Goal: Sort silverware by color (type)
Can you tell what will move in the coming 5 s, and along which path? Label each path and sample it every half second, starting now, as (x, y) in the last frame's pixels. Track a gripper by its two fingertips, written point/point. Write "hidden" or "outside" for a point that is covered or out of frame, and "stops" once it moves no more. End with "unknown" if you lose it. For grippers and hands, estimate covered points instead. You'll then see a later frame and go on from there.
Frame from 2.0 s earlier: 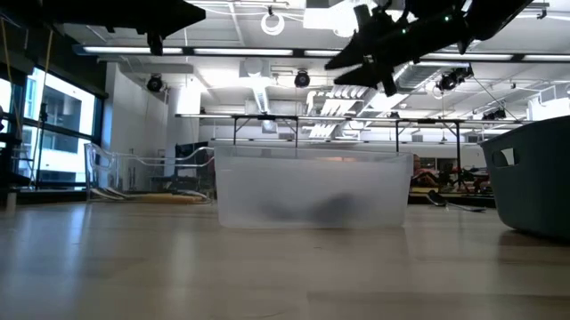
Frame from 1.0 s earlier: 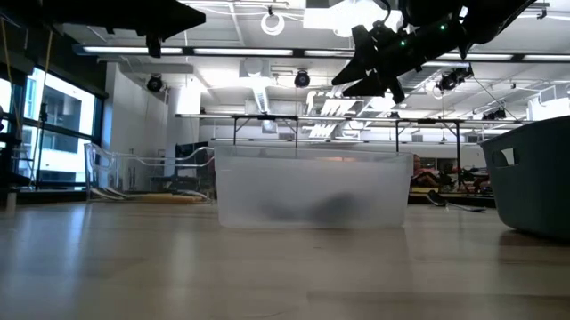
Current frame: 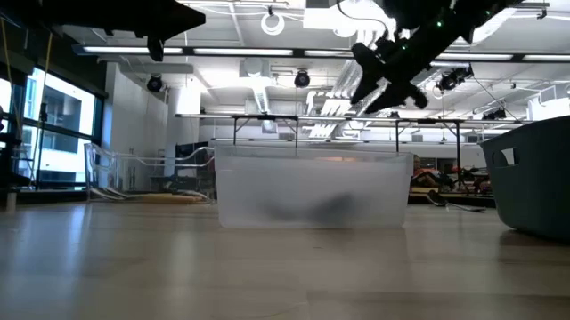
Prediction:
metal spoon with dark handle: (454, 204) (454, 204) (454, 204) (454, 204) (450, 197) (447, 191) (443, 184) (433, 154) (435, 145) (394, 90) (357, 44)
robot's right gripper: (351, 103)/(363, 111) (419, 143)/(434, 145) (436, 188)/(453, 189) (437, 196)/(454, 196) (439, 211)/(456, 211) (442, 213)/(443, 213) (428, 184)/(428, 184) (416, 151)/(416, 151) (437, 155)/(437, 155) (384, 98)/(384, 98) outside

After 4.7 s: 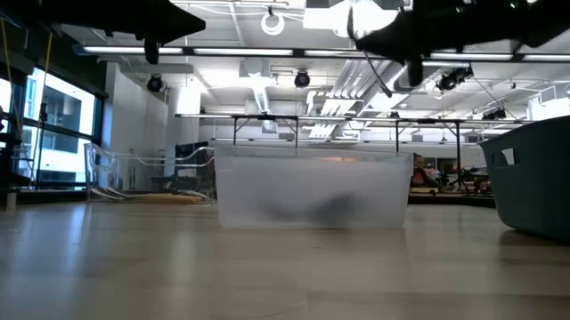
metal spoon with dark handle: (366, 54) (351, 37) (336, 20) (333, 19) (334, 21) (334, 22) (335, 22) (335, 23) (335, 24) (329, 33) (311, 71)
robot's left gripper: (205, 26)/(205, 26) (205, 12)/(205, 12) stops
robot's right gripper: (357, 48)/(357, 48) outside (322, 1)/(322, 1) (322, 1)/(322, 1) (322, 7)/(322, 7) (322, 9)/(322, 9) (323, 9)/(323, 9) (323, 10)/(323, 10) (323, 10)/(323, 10) (313, 16)/(313, 16) (259, 40)/(259, 40)

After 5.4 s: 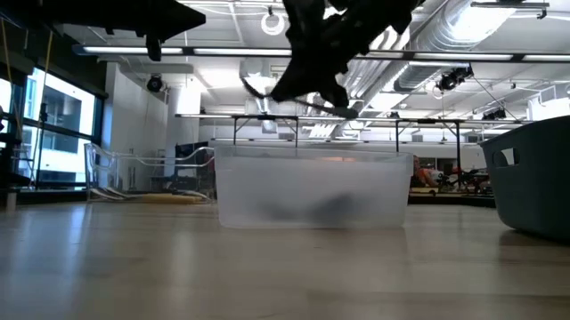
robot's right gripper: (276, 96)/(276, 96) (284, 185)/(284, 185) (287, 196)/(287, 196) (285, 195)/(289, 197) (281, 193)/(293, 199) (279, 191)/(292, 197) (281, 99)/(289, 109) (312, 28)/(316, 39) (307, 19)/(311, 31) (335, 33)/(336, 43) (369, 15)/(368, 30)

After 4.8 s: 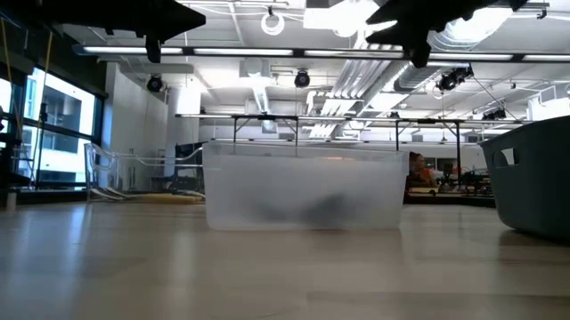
robot's left gripper: (206, 20)/(206, 20) (206, 20)/(206, 20) (206, 20)/(206, 20) (206, 20)/(206, 20) (206, 20)/(206, 20) (205, 15)/(205, 15) outside outside outside (141, 11)/(141, 11) (146, 30)/(146, 30)
robot's right gripper: (365, 29)/(366, 42) (369, 3)/(365, 18) (362, 16)/(359, 30) (360, 23)/(360, 25) (360, 23)/(360, 23) (361, 23)/(361, 23) (363, 30)/(363, 30) (363, 30)/(363, 30) (363, 30)/(363, 30) (363, 33)/(363, 33) (365, 36)/(365, 36)

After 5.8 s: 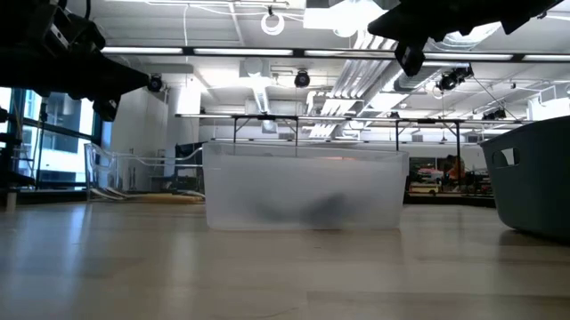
robot's right gripper: (368, 31)/(368, 31) (422, 22)/(422, 22) (457, 6)/(457, 6) (474, 3)/(474, 3) (464, 7)/(464, 7) (450, 70)/(450, 70) (445, 84)/(445, 84) stops

